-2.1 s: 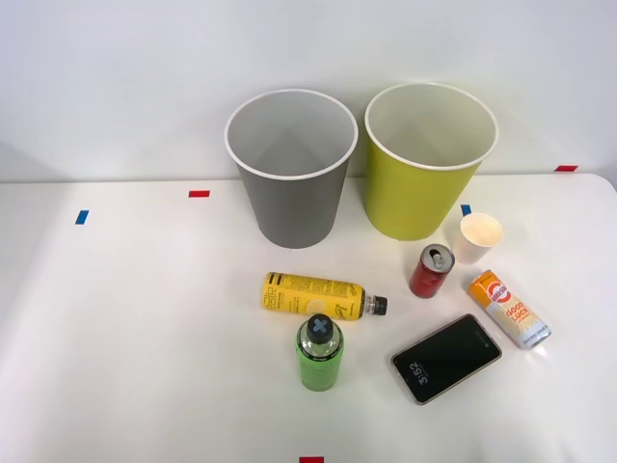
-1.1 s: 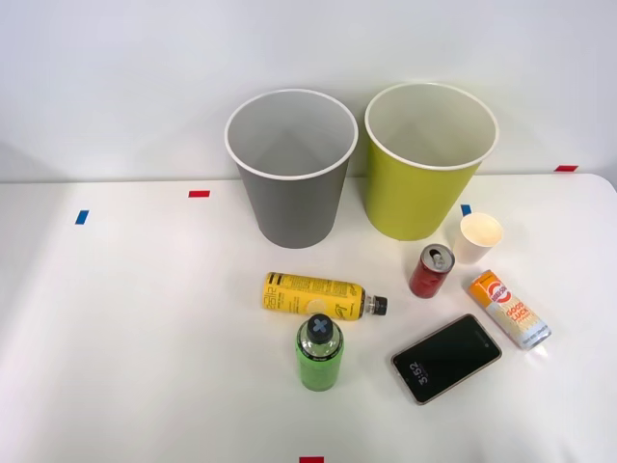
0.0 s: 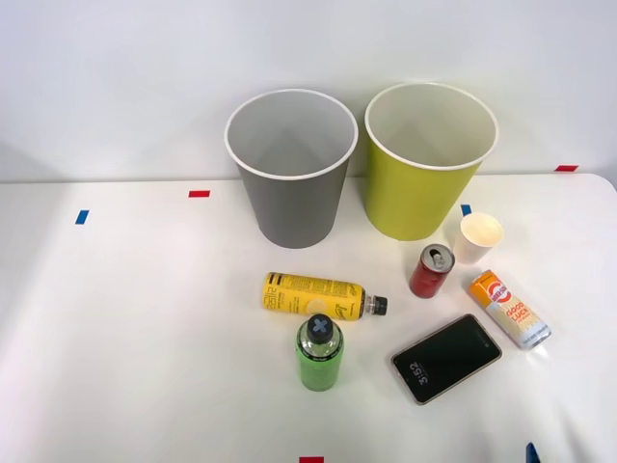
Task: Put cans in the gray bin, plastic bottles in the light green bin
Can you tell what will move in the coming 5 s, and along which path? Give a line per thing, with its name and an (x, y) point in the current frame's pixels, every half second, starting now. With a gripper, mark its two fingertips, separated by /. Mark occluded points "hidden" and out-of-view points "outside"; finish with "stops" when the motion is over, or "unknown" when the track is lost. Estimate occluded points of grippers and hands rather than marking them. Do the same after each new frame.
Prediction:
gripper: (530, 444)/(615, 444) (557, 406)/(615, 413) (543, 394)/(614, 407) (514, 363)/(595, 377) (495, 324)/(569, 325) (490, 301)/(558, 286) (495, 300)/(557, 281) (492, 300)/(550, 279) (483, 305)/(541, 282) (475, 308)/(533, 284) (469, 309)/(527, 285)

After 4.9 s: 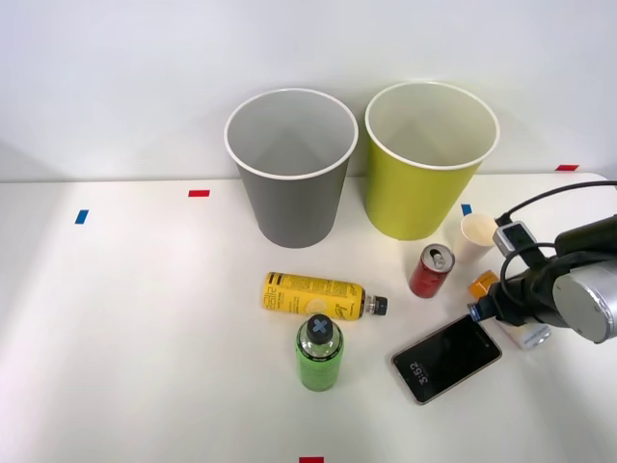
orange and white can: (510, 310) (510, 310) (510, 310) (511, 310) (510, 298) (508, 284) (511, 264) (512, 218) (466, 134) (387, 72) (323, 69)
gripper: (469, 309)/(527, 285) (468, 311)/(525, 287) (468, 313)/(524, 288) (476, 306)/(513, 288) (477, 291)/(512, 275) (476, 274)/(513, 259) (480, 252)/(518, 237) (484, 201)/(527, 191) (445, 109)/(487, 109) (368, 43)/(407, 47) (300, 46)/(338, 44)

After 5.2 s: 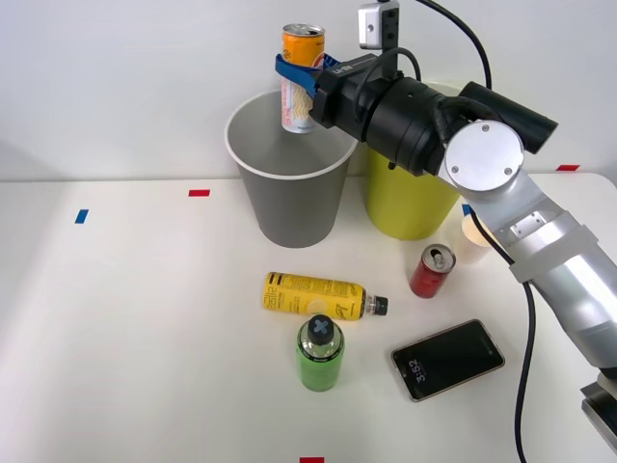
orange and white can: (302, 78) (291, 90) hidden hidden hidden hidden hidden hidden hidden hidden hidden
gripper: (278, 58)/(314, 52) (266, 72)/(305, 65) (253, 84)/(308, 63) (328, 107)/(386, 86) (404, 131)/(465, 109) (485, 158)/(547, 139) (569, 198)/(615, 191) (594, 229)/(615, 226) (591, 252)/(615, 250) (583, 264)/(615, 263) (559, 302)/(615, 301)

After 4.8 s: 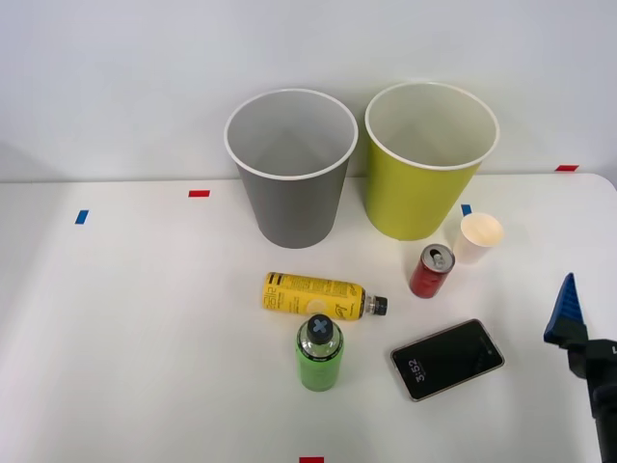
gripper: (571, 274)/(615, 273) (541, 343)/(615, 341) (500, 393)/(590, 388) (484, 415)/(574, 409) (481, 419)/(572, 412) (479, 422)/(569, 415) stops

